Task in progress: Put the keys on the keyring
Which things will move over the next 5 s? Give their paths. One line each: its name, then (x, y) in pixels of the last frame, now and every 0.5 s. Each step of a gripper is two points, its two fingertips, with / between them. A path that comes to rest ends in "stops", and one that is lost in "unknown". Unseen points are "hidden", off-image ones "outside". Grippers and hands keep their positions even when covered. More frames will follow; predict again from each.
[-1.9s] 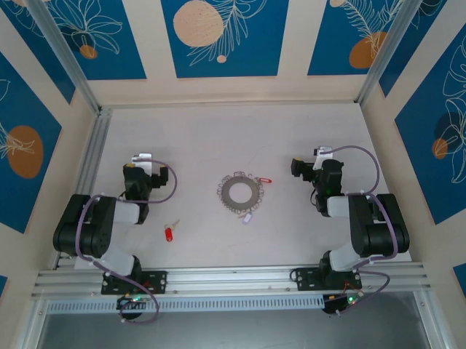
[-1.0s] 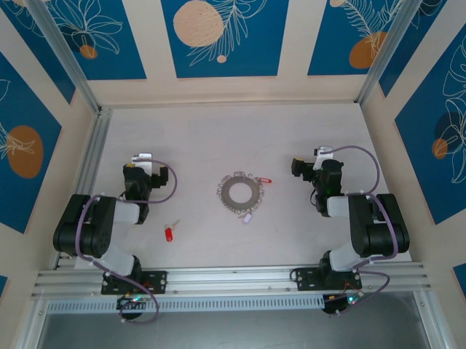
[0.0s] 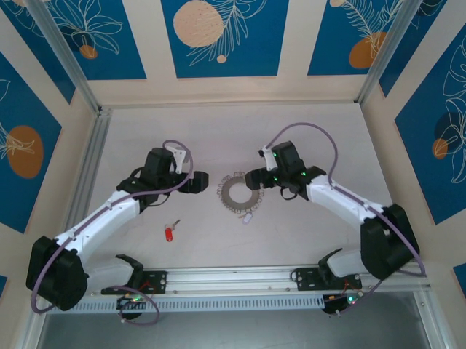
key with red tag: (170, 230) (170, 230) (170, 230) (170, 230) (177, 230) (220, 233) (232, 235) stops
robot's left gripper: (183, 174)/(206, 177) (172, 191)/(196, 189) (154, 224)/(175, 218) (162, 230)/(175, 227) (172, 228)/(177, 228) (216, 229)/(218, 230) (229, 229)/(236, 231) (198, 204)/(211, 203) (197, 196)/(210, 195) stops
robot's right gripper: (248, 178)/(268, 172) (235, 175)/(246, 171) (231, 179)/(243, 173) (239, 174)/(251, 170) (244, 171)/(257, 166) (261, 164)/(274, 162) (262, 165)/(274, 164) (236, 172)/(246, 168) (232, 172)/(237, 170) (232, 175)/(239, 171) (232, 178)/(237, 175)

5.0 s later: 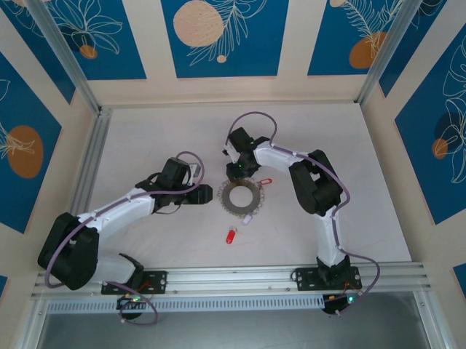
large metal keyring with clips and tags: (242, 197) (240, 198) (237, 199) (236, 200) (236, 201) (236, 202) (233, 199) (225, 199) (218, 193) (221, 199) (218, 201)
robot's left gripper: (197, 194)/(210, 194) (197, 194)/(210, 194) (194, 194)/(207, 194) (193, 194)/(206, 193) (193, 194)/(206, 193) (193, 194)/(206, 193) (193, 191)/(206, 191) (197, 171)/(211, 182) (205, 175)/(206, 176) (209, 179)/(212, 186) (216, 185)/(219, 194)
robot's right gripper: (232, 178)/(237, 176) (234, 176)/(234, 176) (226, 178)/(229, 176) (228, 179)/(232, 177) (228, 183)/(230, 181) (229, 185)/(231, 184) (231, 184)/(231, 184) (223, 180)/(223, 180) (221, 181)/(221, 181) (222, 185)/(222, 185) (221, 189)/(221, 189)

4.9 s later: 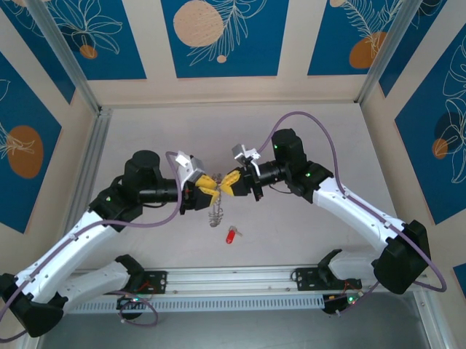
large metal keyring with clips and tags: (216, 200) (226, 207) (227, 205) (216, 204) (218, 204) (221, 204) (224, 204) (224, 201) (225, 201) (227, 204) (227, 205)
robot's right gripper: (221, 188)/(221, 188) (220, 192)/(220, 192) (220, 193)/(220, 193) (220, 193)/(220, 193) (219, 195)/(219, 190) (223, 197)/(222, 189) (227, 196)/(226, 189) (226, 194)/(225, 188) (225, 191)/(225, 191) stops

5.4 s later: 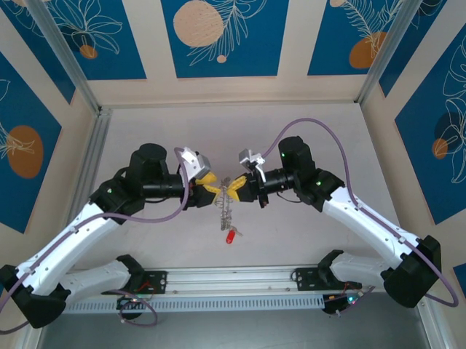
large metal keyring with clips and tags: (226, 204) (226, 208) (222, 209) (226, 207) (229, 206) (227, 205) (224, 206) (224, 209) (221, 209) stops
robot's left gripper: (216, 180)/(221, 191) (219, 182)/(223, 194) (221, 191)/(221, 191) (222, 193)/(222, 193) (223, 192)/(223, 192) (222, 193)/(222, 193) (222, 192)/(222, 192) (219, 188)/(221, 195) (214, 182)/(217, 191) (215, 186)/(218, 193) (218, 192)/(218, 193)
robot's right gripper: (228, 193)/(228, 193) (227, 196)/(227, 196) (227, 196)/(227, 195) (228, 193)/(228, 187) (231, 193)/(232, 184) (229, 192)/(229, 184) (227, 192)/(227, 191) (228, 191)/(228, 191) (223, 193)/(223, 193) stops

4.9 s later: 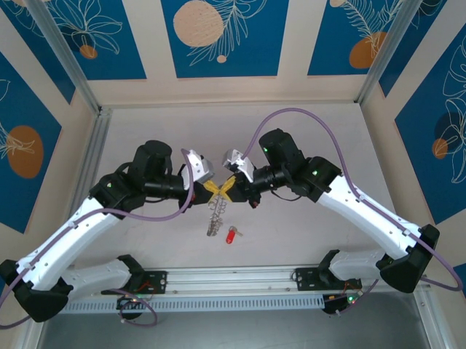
large metal keyring with clips and tags: (217, 209) (222, 208) (227, 207) (227, 207) (227, 208) (228, 205) (221, 211) (221, 209) (221, 212) (221, 216) (219, 217)
robot's left gripper: (218, 192)/(218, 192) (218, 193)/(218, 193) (222, 192)/(222, 192) (225, 190)/(225, 190) (225, 188)/(225, 188) (216, 177)/(219, 186) (217, 186)/(219, 195) (220, 191)/(221, 197) (220, 197)/(220, 197) (217, 199)/(217, 200) (214, 202)/(214, 202)
robot's right gripper: (221, 194)/(221, 194) (223, 198)/(224, 189) (231, 196)/(231, 189) (228, 193)/(228, 188) (228, 191)/(228, 191) (228, 188)/(228, 188) (225, 197)/(225, 197) (224, 197)/(224, 197) (223, 199)/(223, 197) (241, 196)/(244, 180) (250, 198)/(259, 192)

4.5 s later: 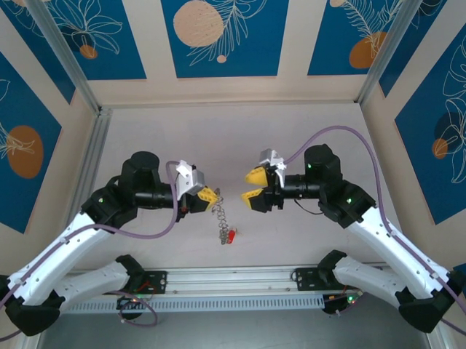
robot's left gripper: (217, 199)/(217, 200) (214, 202)/(214, 202) (213, 204)/(213, 204) (212, 204)/(212, 204) (212, 205)/(212, 205) (212, 206)/(212, 206) (212, 206)/(212, 206) (211, 207)/(211, 207) (211, 208)/(211, 208) (212, 208)/(212, 208) (214, 212)/(214, 212)
robot's right gripper: (241, 196)/(245, 180) (250, 199)/(259, 192) (240, 215)/(243, 204) (243, 203)/(243, 193) (231, 206)/(229, 199) (223, 208)/(221, 203) (219, 207)/(218, 206) (218, 207)/(218, 207) (218, 204)/(218, 204) (218, 200)/(218, 200) (217, 199)/(217, 199)

